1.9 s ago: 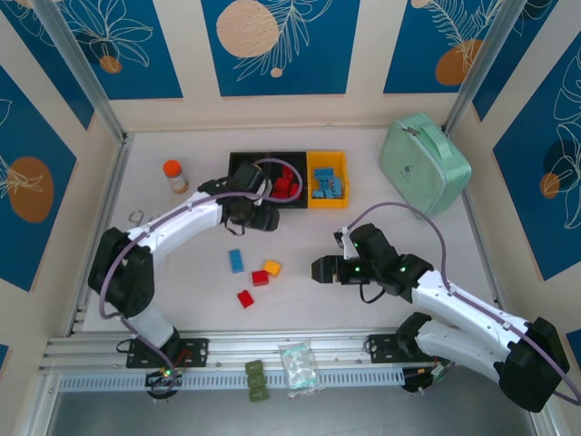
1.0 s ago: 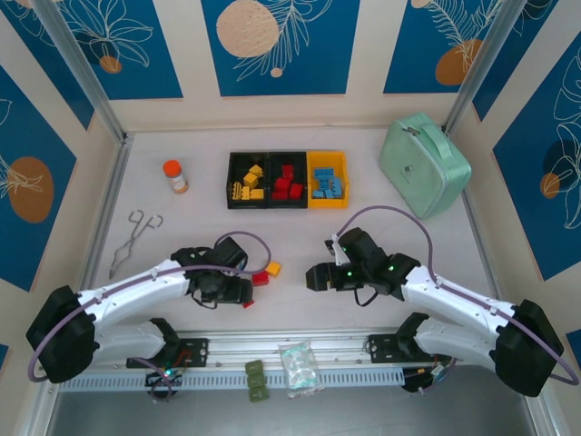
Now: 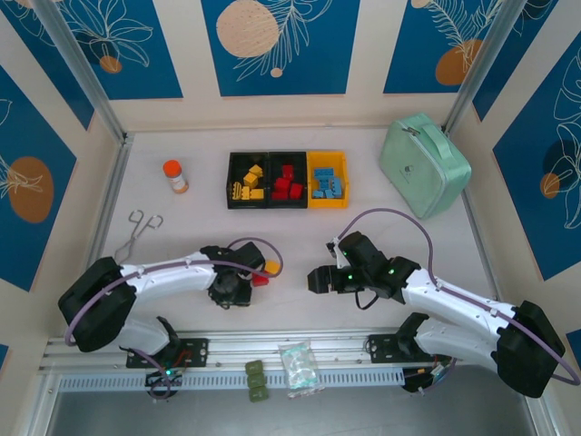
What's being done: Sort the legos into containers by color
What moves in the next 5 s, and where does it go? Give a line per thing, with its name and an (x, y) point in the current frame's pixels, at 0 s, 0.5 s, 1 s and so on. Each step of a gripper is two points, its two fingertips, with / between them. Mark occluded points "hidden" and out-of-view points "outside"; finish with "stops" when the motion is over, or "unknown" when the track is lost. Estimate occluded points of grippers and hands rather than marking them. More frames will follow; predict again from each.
blue lego brick: hidden (236, 261) (236, 261) (236, 261) (236, 261) (236, 261) (236, 261) (236, 261) (237, 261) (244, 247) (263, 223)
robot's left gripper: (232, 301)/(242, 301) (240, 258)/(250, 259) (269, 212)/(278, 213) (283, 184)/(291, 185) (285, 175)/(299, 176) (276, 181)/(293, 183) (246, 218)/(265, 219) (224, 253)/(244, 250) (233, 257)/(245, 255) (236, 250)/(244, 249) (263, 216)/(270, 215)
robot's right gripper: (311, 283)/(330, 281) (311, 282)/(330, 280) (312, 277)/(331, 276) (318, 250)/(338, 252) (320, 247)/(340, 249) (321, 251)/(341, 253) (314, 257)/(334, 258) (301, 259)/(321, 256) (301, 259)/(320, 256) (302, 260)/(321, 257) (318, 249)/(339, 250)

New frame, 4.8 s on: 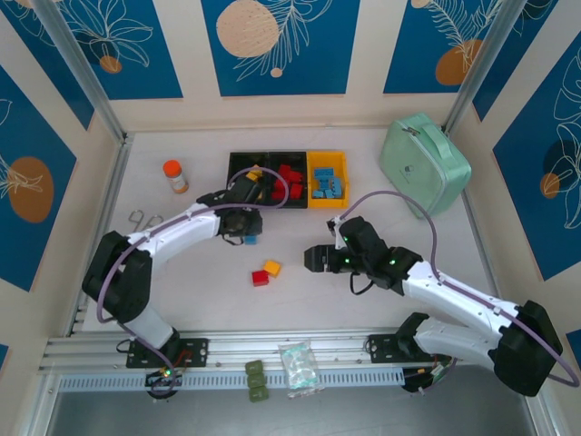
blue lego brick: (250, 233) (283, 208) (317, 183) (327, 182) stops
yellow lego brick: (271, 268) (271, 268) (271, 268) (271, 268) (271, 268) (271, 268) (271, 268) (271, 268) (271, 268) (268, 247) (265, 227)
robot's left gripper: (247, 228)/(255, 227) (290, 200)/(297, 200) (313, 180)/(321, 180) (325, 178)/(335, 178) (317, 180)/(334, 182) (288, 199)/(306, 203) (261, 237)/(280, 246) (262, 253)/(282, 262) (266, 263)/(282, 271) (268, 265)/(278, 270) (261, 229)/(273, 233)
robot's right gripper: (308, 256)/(327, 255) (339, 244)/(359, 248) (349, 246)/(369, 253) (352, 244)/(371, 252) (349, 249)/(369, 257) (332, 256)/(351, 259) (318, 275)/(336, 274) (315, 281)/(333, 278) (316, 281)/(334, 278) (316, 280)/(335, 277) (316, 272)/(335, 269)

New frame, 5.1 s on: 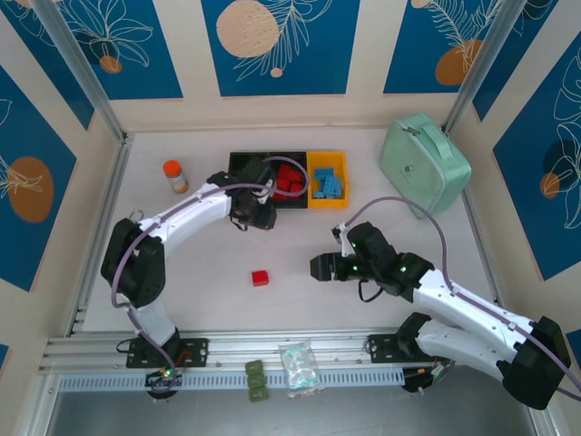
yellow lego brick: (264, 223) hidden hidden (243, 170) (243, 170) (243, 170) (243, 170) (243, 170) hidden hidden hidden
red lego brick: (260, 278) (260, 278) (260, 278) (260, 278) (260, 278) (260, 278) (260, 278) (259, 276) (268, 242) (279, 199) (282, 178)
robot's left gripper: (257, 220)/(268, 223) (244, 180)/(256, 180) (240, 162)/(251, 163) (236, 162)/(253, 164) (235, 181)/(255, 184) (237, 250)/(262, 252) (245, 272)/(270, 272) (253, 274)/(265, 274) (263, 233)/(275, 234) (275, 190)/(286, 190) (283, 169)/(293, 169)
robot's right gripper: (313, 266)/(332, 263) (300, 239)/(320, 237) (299, 238)/(320, 236) (299, 239)/(319, 238) (301, 239)/(321, 237) (310, 252)/(329, 249) (315, 261)/(335, 258) (317, 261)/(337, 259) (320, 258)/(340, 257) (321, 243)/(342, 244) (324, 225)/(344, 228)

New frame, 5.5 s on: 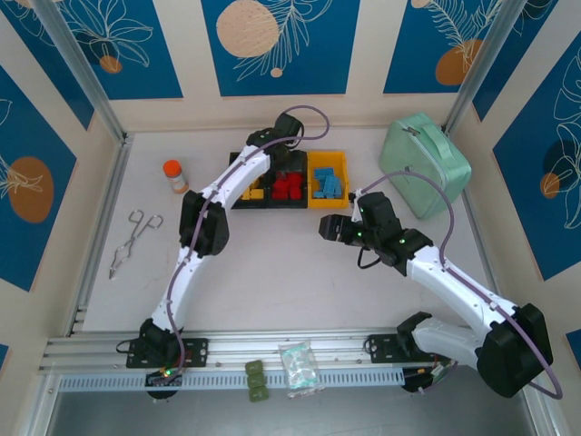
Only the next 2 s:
robot's left gripper: (282, 166)/(300, 166) (258, 169)/(281, 170) (205, 198)/(239, 199) (153, 218)/(186, 213) (169, 216)/(200, 216)
robot's right gripper: (324, 225)/(344, 227) (326, 223)/(349, 225) (331, 209)/(361, 209) (372, 203)/(405, 205) (374, 205)/(404, 205)

